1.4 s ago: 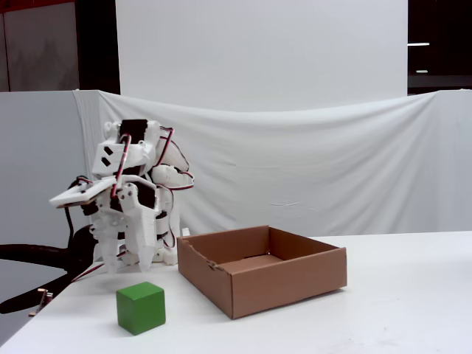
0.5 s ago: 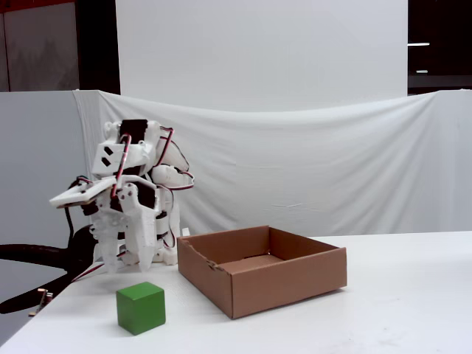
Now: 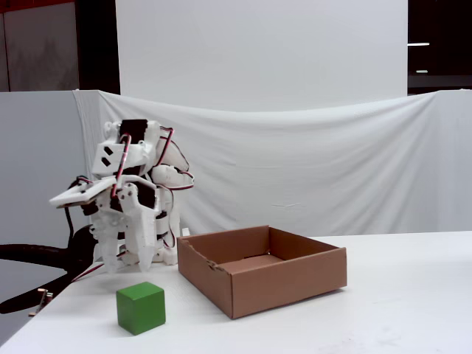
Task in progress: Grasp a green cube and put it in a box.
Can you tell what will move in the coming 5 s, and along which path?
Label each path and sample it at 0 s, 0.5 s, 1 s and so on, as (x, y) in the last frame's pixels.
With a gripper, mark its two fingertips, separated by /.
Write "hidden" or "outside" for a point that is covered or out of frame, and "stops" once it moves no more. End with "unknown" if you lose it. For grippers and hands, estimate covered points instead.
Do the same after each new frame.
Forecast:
green cube: (141, 308) (141, 308) (141, 308) (141, 308) (141, 308) (141, 308) (140, 308) (138, 309) (137, 295) (164, 252) (215, 215)
white robot gripper: (112, 273)/(145, 271) (108, 274)/(148, 272) (105, 276)/(151, 273) (103, 280)/(156, 275) (109, 292)/(165, 282) (107, 304)/(167, 290) (108, 312)/(165, 299) (112, 316)/(162, 304) (115, 302)/(160, 291) (145, 257)/(184, 247) (201, 221)/(226, 211)

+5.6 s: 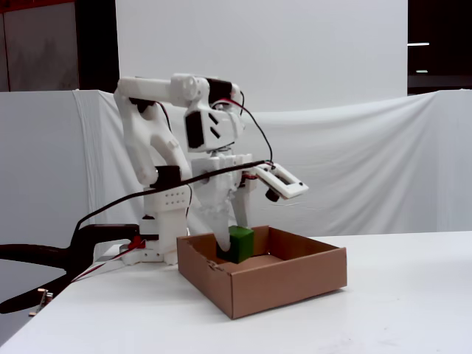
green cube: (235, 244) (231, 258) (233, 263) (231, 265) stops
white robot gripper: (226, 250)/(244, 238) (222, 265)/(242, 252) (224, 270)/(244, 257) (221, 265)/(245, 253) (182, 253)/(214, 244) (122, 247)/(163, 243) (114, 269)/(148, 267) (106, 273)/(137, 272) stops

